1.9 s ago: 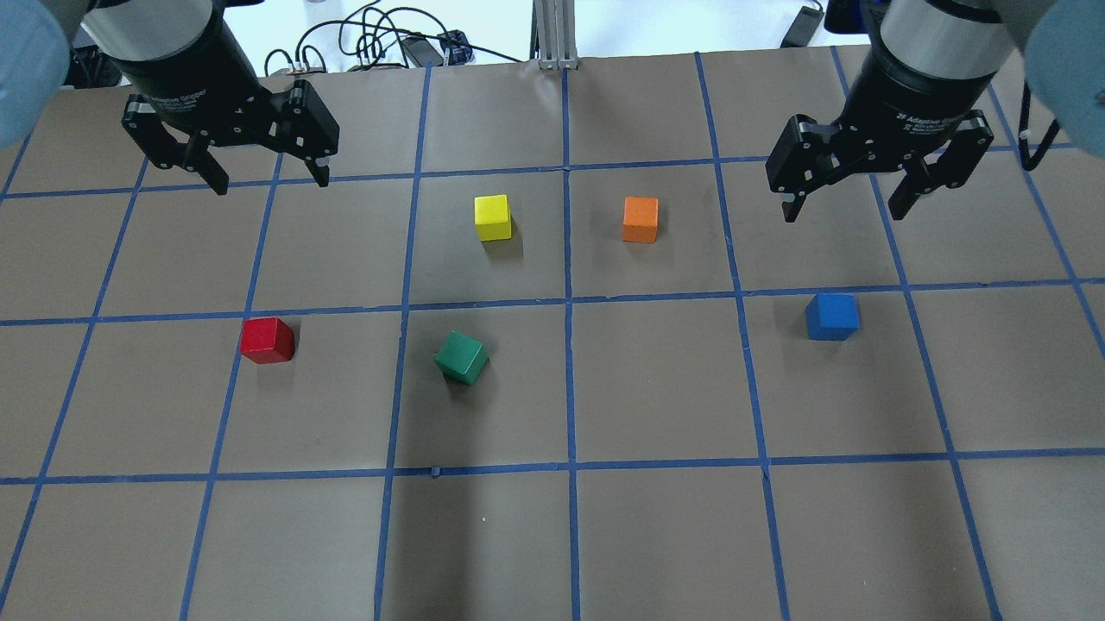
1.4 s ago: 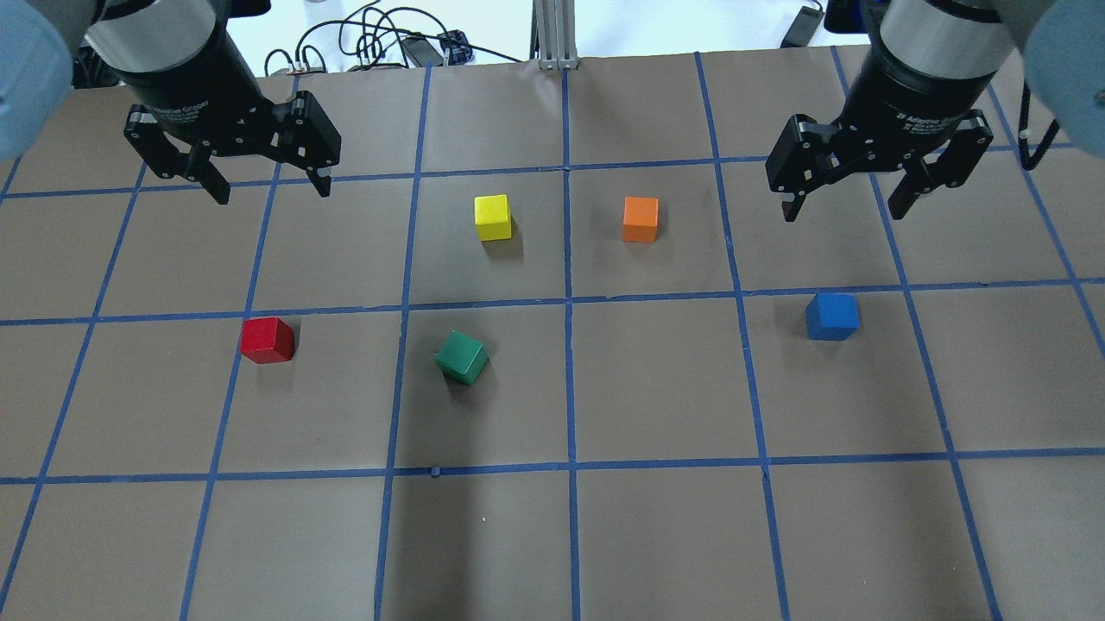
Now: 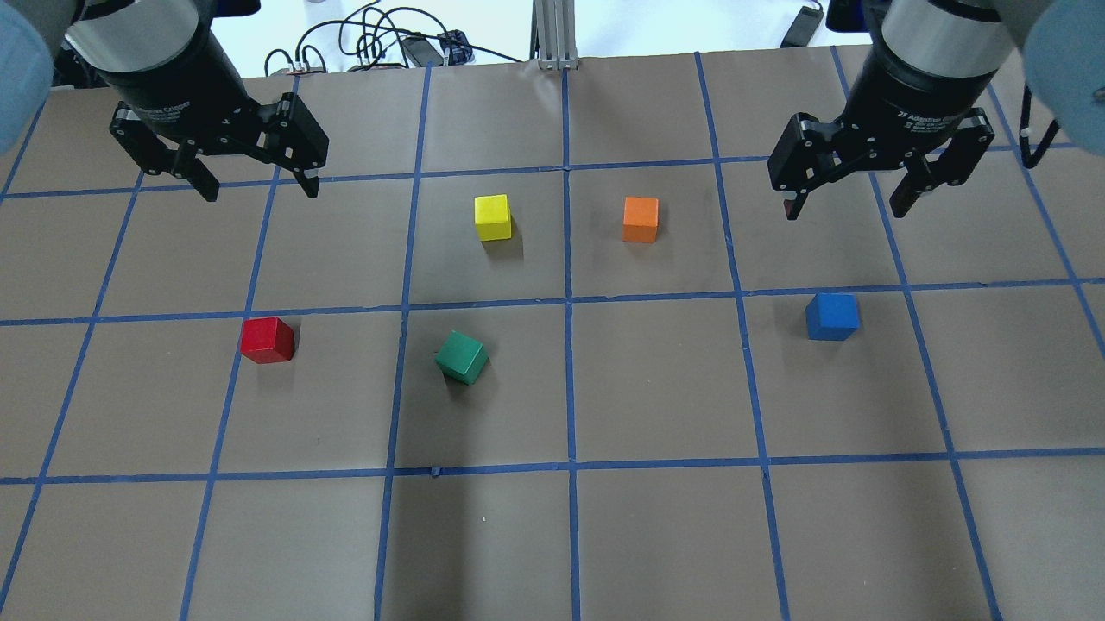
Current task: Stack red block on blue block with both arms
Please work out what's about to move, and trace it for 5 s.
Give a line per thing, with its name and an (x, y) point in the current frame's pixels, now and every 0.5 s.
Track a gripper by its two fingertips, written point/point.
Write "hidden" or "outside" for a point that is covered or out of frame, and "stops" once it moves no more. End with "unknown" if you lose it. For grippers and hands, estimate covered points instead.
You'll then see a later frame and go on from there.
red block: (268, 340) (268, 340) (268, 340) (268, 340) (268, 340) (269, 338) (277, 305) (341, 269) (450, 274) (519, 280) (555, 283)
robot's left gripper: (219, 195)/(312, 190) (187, 199)/(278, 195) (129, 262)/(209, 252) (186, 324)/(252, 316) (234, 349)/(293, 342) (254, 350)/(293, 347) (260, 319)/(295, 318) (327, 277)/(366, 272) (447, 281)/(485, 275) (519, 290)/(555, 284) (546, 289)/(581, 283)

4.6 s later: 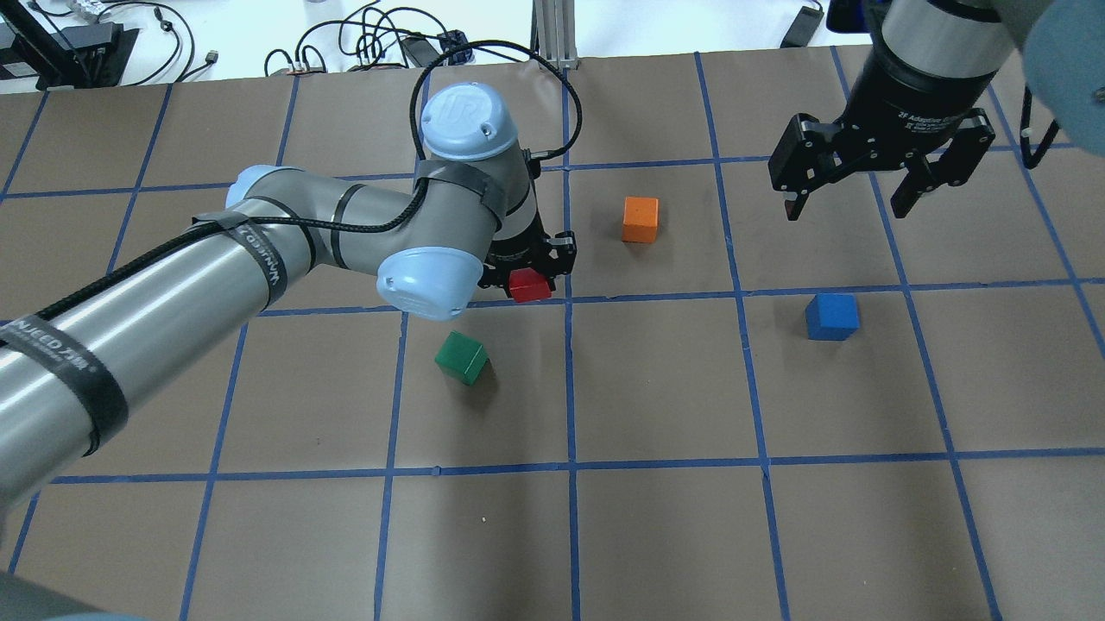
red block: (528, 281) (566, 284) stops
robot's left gripper: (530, 291)/(566, 285) (550, 292)/(584, 286) (526, 278)/(586, 267) (427, 206)/(496, 196) (292, 162)/(378, 161) (247, 185)/(337, 185) (237, 207)/(327, 206) (232, 205)/(323, 204) stops
robot's right gripper: (793, 212)/(891, 210) (789, 212)/(886, 212) (785, 219)/(879, 219) (775, 204)/(866, 203) (669, 191)/(746, 187) (576, 222)/(643, 217) (550, 259)/(612, 250) (548, 279)/(608, 269) (538, 288)/(598, 279) (540, 294)/(596, 285) (550, 293)/(585, 287)

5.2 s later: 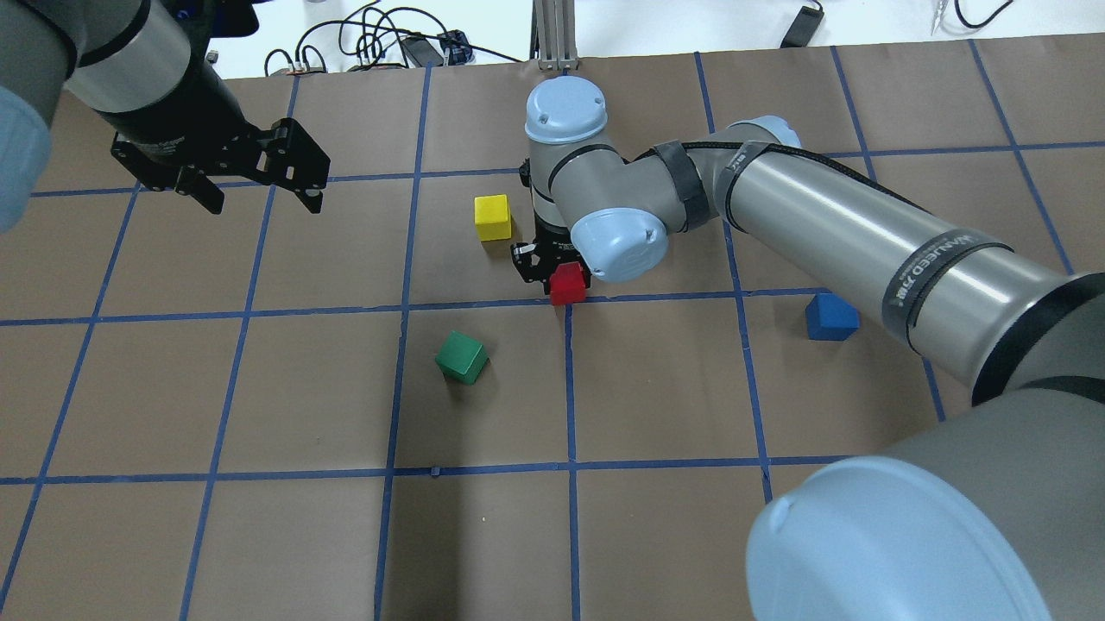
red block: (566, 281) (623, 240) (738, 228) (821, 249) (860, 280) (860, 289) (852, 296) (846, 302) stops
robot's right gripper: (551, 285)/(586, 280) (598, 244)/(637, 241) (719, 227)/(762, 226) (824, 250)/(867, 247) (843, 284)/(885, 282) (841, 292)/(882, 290) (834, 301)/(875, 299) (829, 304)/(869, 302) (831, 305)/(872, 302) (824, 299)/(884, 295) (845, 264)/(923, 260)

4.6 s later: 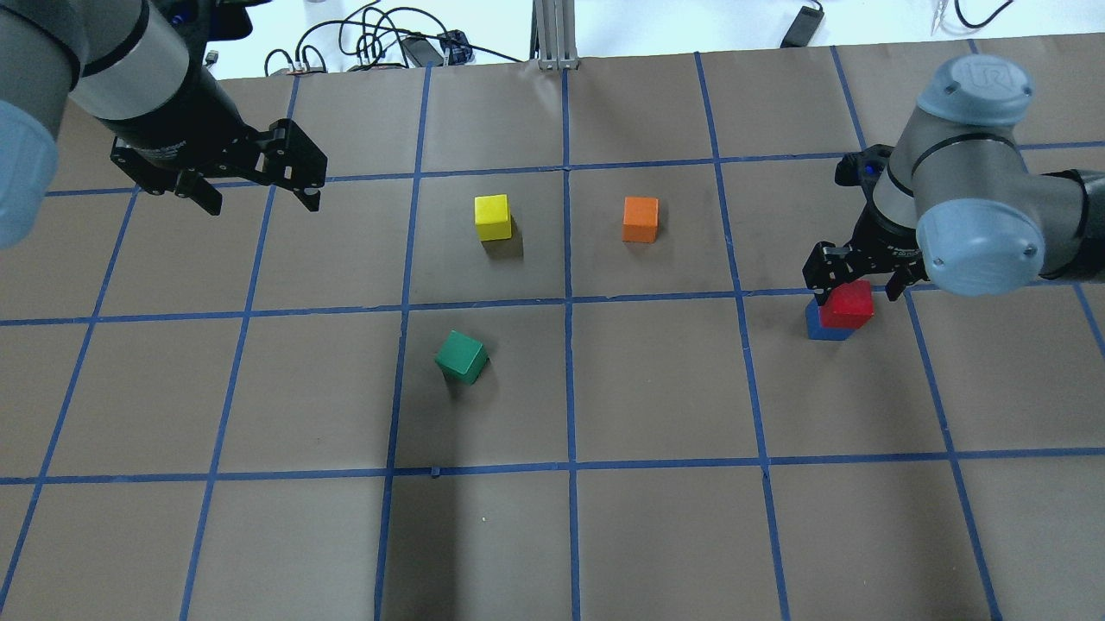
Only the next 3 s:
robot's left gripper: (222, 207)/(312, 202) (221, 205)/(311, 200) (219, 205)/(310, 200) (218, 203)/(309, 198) (214, 192)/(306, 183) stops
robot's right gripper: (825, 291)/(895, 287) (854, 243)/(936, 238) (807, 197)/(902, 190) (761, 209)/(856, 201) (770, 210)/(864, 202) (772, 202)/(866, 200) (773, 200)/(867, 198)

